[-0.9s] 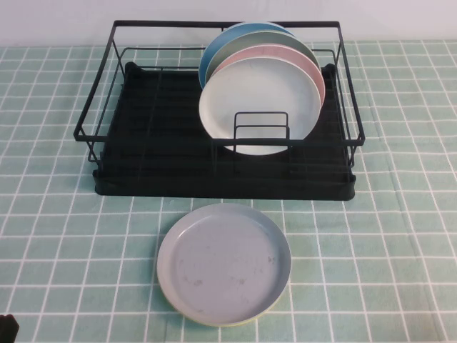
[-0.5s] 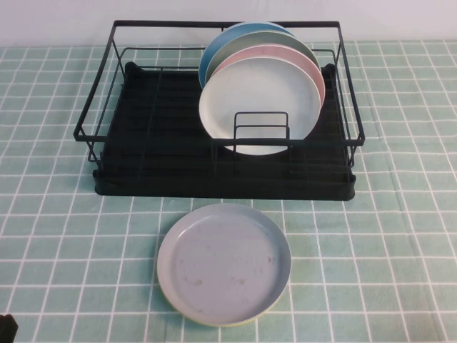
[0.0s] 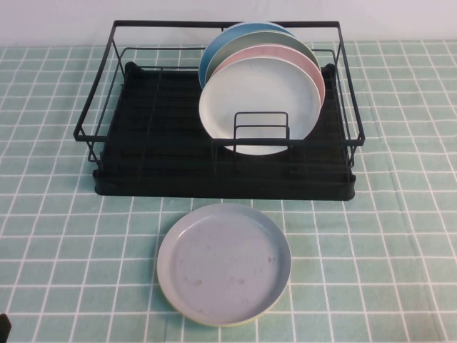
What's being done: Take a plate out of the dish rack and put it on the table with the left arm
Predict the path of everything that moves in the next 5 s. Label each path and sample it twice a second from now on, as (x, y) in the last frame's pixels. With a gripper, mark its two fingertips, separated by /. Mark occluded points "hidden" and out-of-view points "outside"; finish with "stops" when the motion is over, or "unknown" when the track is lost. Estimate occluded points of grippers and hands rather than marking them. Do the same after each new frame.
white plate: (259, 106) (259, 106) (259, 106) (259, 106) (259, 106) (259, 106) (259, 106) (262, 104) (264, 102) (265, 81) (261, 19)
black dish rack: (222, 114) (222, 114) (222, 114) (222, 114) (222, 114) (222, 114) (222, 114) (222, 114) (223, 113) (224, 111) (226, 106)
robot's left gripper: (8, 323)/(8, 323) (16, 305)/(16, 305) (27, 311)/(27, 311) (73, 195)/(73, 195) (164, 89)/(166, 91) (198, 42)/(213, 63) (226, 52)/(239, 77) (237, 53)/(251, 75) (238, 68)/(250, 87) (244, 49)/(247, 55) outside

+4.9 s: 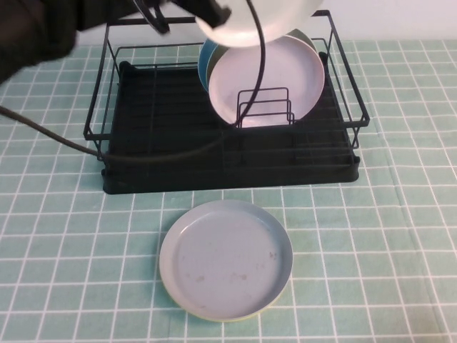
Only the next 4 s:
white plate: (261, 0) (258, 93) (226, 234) (222, 241) (226, 245) (226, 258) stops
robot's left gripper: outside (217, 58)/(221, 60) (187, 206)/(191, 206) (185, 214)/(188, 214) (193, 219)/(208, 225) (168, 190)/(187, 204) (118, 143)/(120, 144) (68, 198)/(69, 198) (47, 257)/(47, 257)

